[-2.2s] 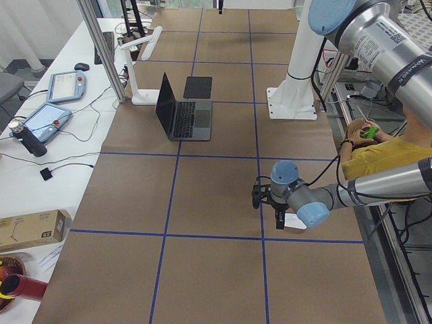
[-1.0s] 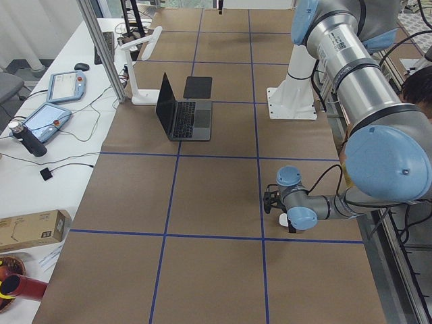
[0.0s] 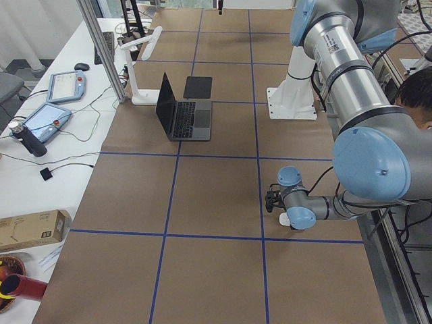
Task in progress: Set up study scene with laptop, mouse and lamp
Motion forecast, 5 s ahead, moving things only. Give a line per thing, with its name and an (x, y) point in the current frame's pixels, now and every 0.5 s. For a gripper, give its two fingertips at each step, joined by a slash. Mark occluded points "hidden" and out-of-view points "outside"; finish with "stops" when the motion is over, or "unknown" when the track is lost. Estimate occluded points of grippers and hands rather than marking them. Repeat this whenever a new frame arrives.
white computer mouse: (293, 221) (295, 213) (297, 204) (284, 186) (271, 167) (256, 142) (240, 114) (224, 93) (210, 84) (201, 81) (197, 86)
robot's left gripper: (295, 229)/(295, 216) (296, 227)/(296, 215) (301, 212)/(301, 200) (294, 194)/(294, 181) (276, 176)/(276, 164) (258, 150)/(257, 140) (241, 117)/(240, 109) (225, 95)/(224, 89) (210, 84)/(210, 79) (202, 88)/(202, 82) (197, 91)/(197, 85)
robot's right gripper: (221, 17)/(222, 11) (221, 17)/(222, 11) (221, 17)/(222, 11) (221, 17)/(222, 11) (221, 17)/(222, 11) (221, 17)/(222, 11) (222, 15)/(223, 9) (227, 11)/(226, 5) stops

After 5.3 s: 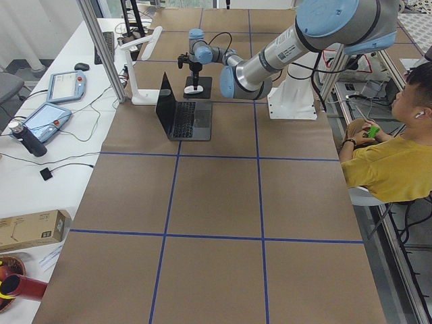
robot's left gripper: (196, 92)/(197, 85) (196, 90)/(197, 81) (199, 97)/(202, 87) (189, 129)/(197, 117) (183, 186)/(195, 168) (209, 244)/(215, 219) (228, 249)/(229, 222) (225, 246)/(225, 220) stops

